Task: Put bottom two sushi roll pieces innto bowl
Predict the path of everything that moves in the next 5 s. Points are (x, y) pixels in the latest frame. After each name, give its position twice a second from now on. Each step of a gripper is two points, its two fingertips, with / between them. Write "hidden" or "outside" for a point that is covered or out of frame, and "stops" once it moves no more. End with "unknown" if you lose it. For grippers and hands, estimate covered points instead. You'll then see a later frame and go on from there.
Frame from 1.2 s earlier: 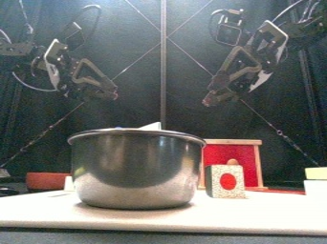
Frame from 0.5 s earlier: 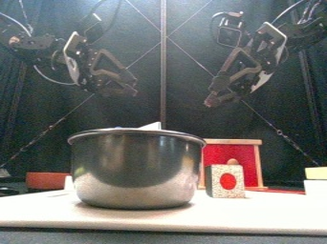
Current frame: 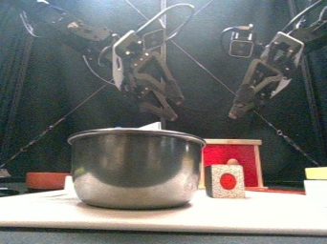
sushi roll piece with red center: (225, 181) (225, 181) (225, 181) (224, 181) (183, 156) (141, 131) (101, 116) (71, 137) (50, 155) (47, 163) (48, 164)
left gripper: (180, 103)/(174, 119) (220, 133)/(207, 147) (236, 149)/(220, 158) (229, 173)/(221, 171) (185, 148)/(181, 148) (141, 123)/(142, 125) (100, 109)/(104, 111) (70, 131)/(76, 133) (49, 146)/(58, 148) (58, 136)/(68, 142) (80, 117)/(85, 128)
right gripper: (238, 104)/(231, 117) (251, 125)/(248, 126) (254, 128)/(251, 129) (260, 133)/(256, 135) (260, 134)/(257, 135) (261, 135)/(258, 136) (261, 135)/(258, 136) (259, 135)/(256, 136) stops

